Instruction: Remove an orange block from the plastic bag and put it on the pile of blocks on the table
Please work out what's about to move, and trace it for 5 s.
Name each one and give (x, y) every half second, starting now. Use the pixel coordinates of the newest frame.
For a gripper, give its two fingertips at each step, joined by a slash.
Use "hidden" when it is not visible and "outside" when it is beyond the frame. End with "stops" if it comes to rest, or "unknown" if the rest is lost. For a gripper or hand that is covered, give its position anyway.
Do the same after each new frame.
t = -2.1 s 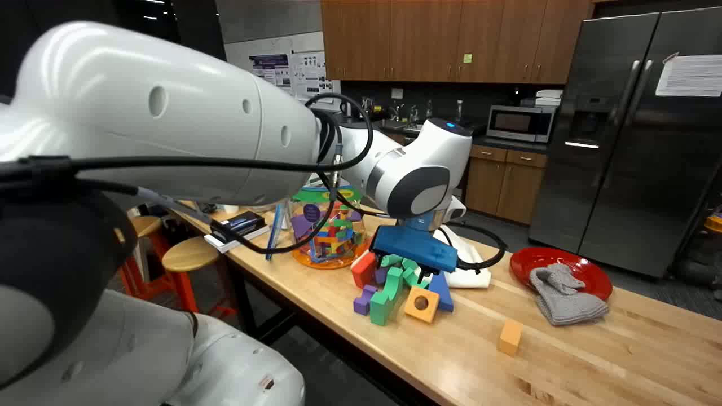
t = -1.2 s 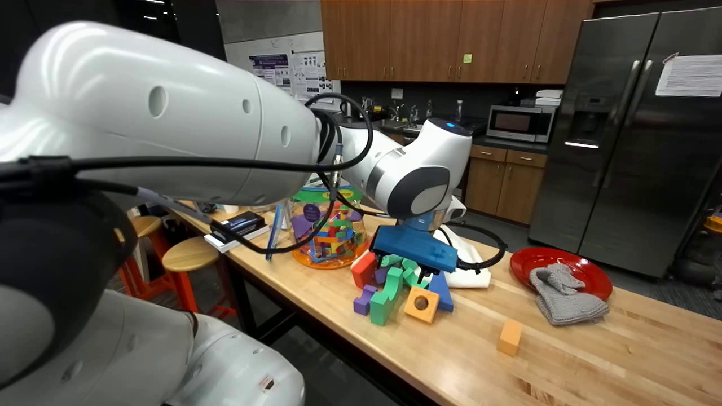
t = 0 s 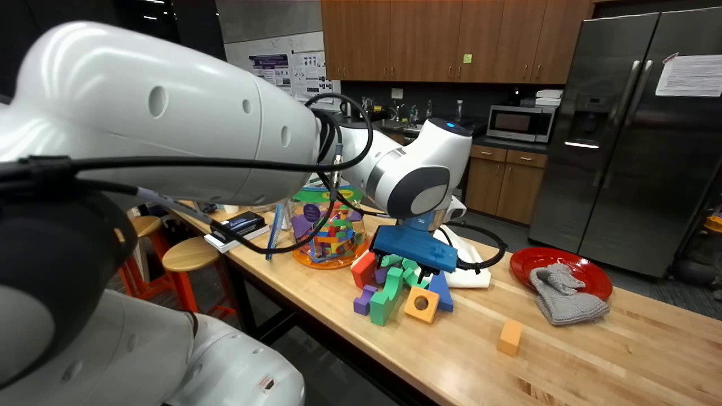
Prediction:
gripper: (418, 281)/(381, 268) (418, 281)/(381, 268) (418, 281)/(381, 268) (418, 281)/(381, 268) (418, 281)/(381, 268) (418, 281)/(381, 268) (418, 281)/(381, 268) (418, 281)/(381, 268) (428, 273)/(391, 263) (447, 253)/(411, 250) (442, 247)/(408, 245)

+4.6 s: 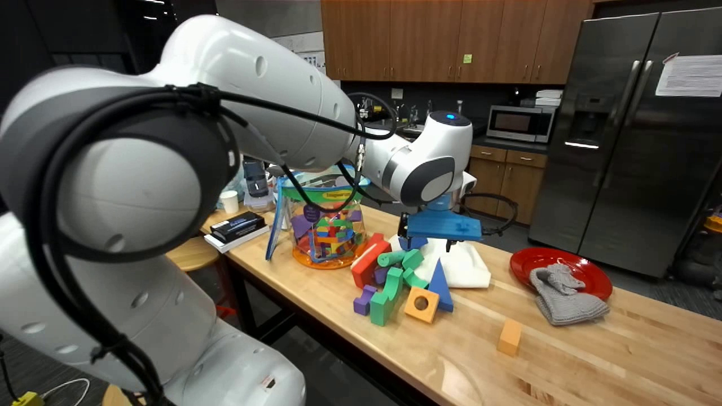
gripper: (446, 250)/(411, 247) (443, 247)/(409, 245) (443, 246)/(409, 245) (443, 246)/(409, 245) (436, 231)/(402, 230) (418, 196)/(387, 198) (401, 164)/(372, 169) (374, 152)/(350, 159) stops

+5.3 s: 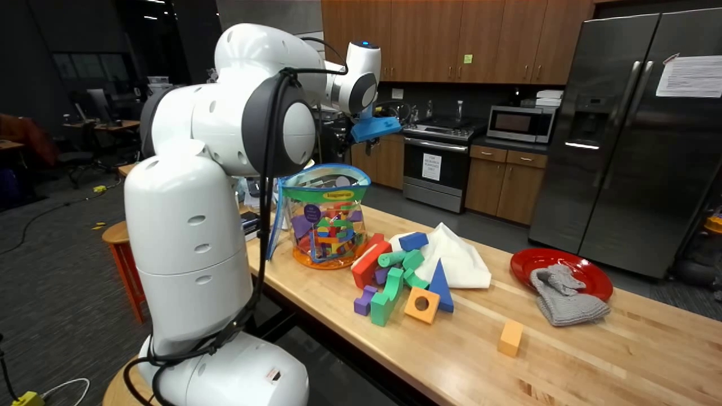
gripper: (366, 156)/(343, 162) (351, 153)/(328, 159) (341, 154)/(319, 159) (338, 163)/(314, 164) (333, 184)/(309, 184) (334, 191)/(309, 191) (334, 192)/(309, 192) (340, 196)/(316, 198) (340, 205)/(317, 208) stops

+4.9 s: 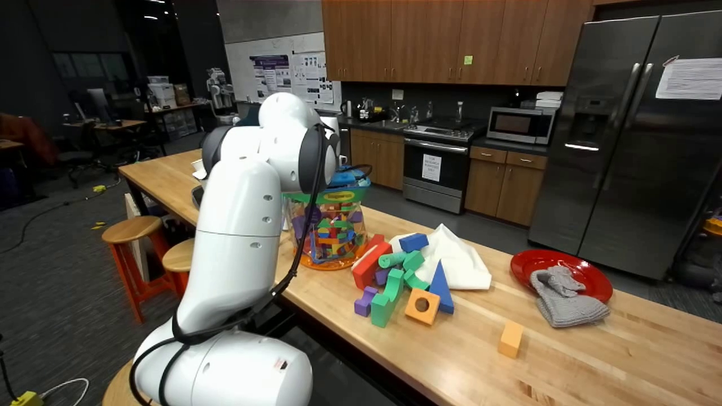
gripper: (339, 208)/(317, 211) (342, 207)/(320, 211) (346, 208)/(324, 213) (343, 210)/(321, 214) (338, 214)/(316, 216) (335, 215)/(316, 217) (328, 219)/(321, 220) (324, 219)/(324, 219) (328, 219)/(321, 220) (331, 217)/(318, 219) (338, 207)/(316, 210)

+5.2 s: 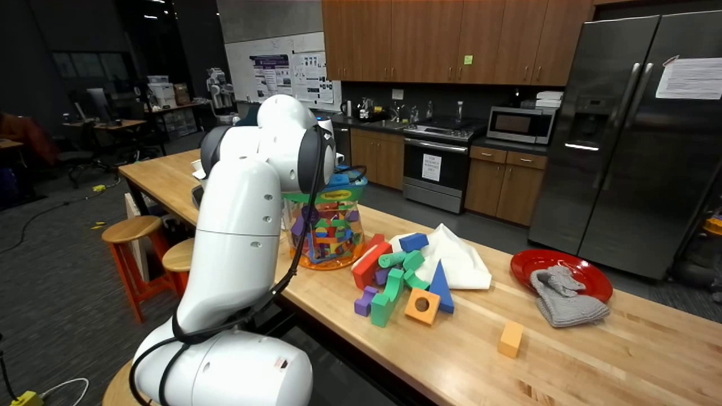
gripper: (338, 205)/(315, 207) (335, 207)/(313, 209) (333, 208)/(312, 210) (327, 213)/(316, 213) (325, 213)/(315, 214) (325, 214)/(315, 214) (325, 213)/(315, 214) (326, 210)/(316, 211) (331, 201)/(321, 202) (341, 187)/(330, 189) (357, 170)/(346, 171)

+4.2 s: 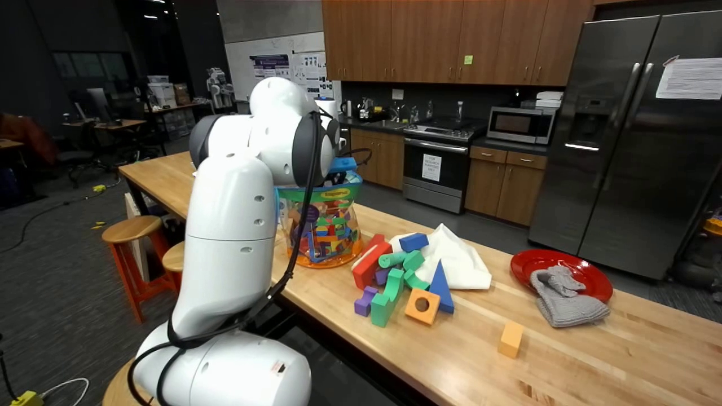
red-orange block: hidden hidden hidden (365, 151) (381, 155) (395, 161) (397, 197) (390, 220) (383, 236) (372, 242) (365, 246)
gripper: (333, 195)/(323, 197) (348, 181)/(338, 183) (362, 162)/(351, 163) (373, 151)/(361, 153) (385, 152)/(373, 152) (403, 163)/(390, 161) (406, 200)/(392, 196) (395, 234)/(382, 228) (390, 241)/(379, 236) (388, 244)/(374, 238) (390, 245)/(372, 237)

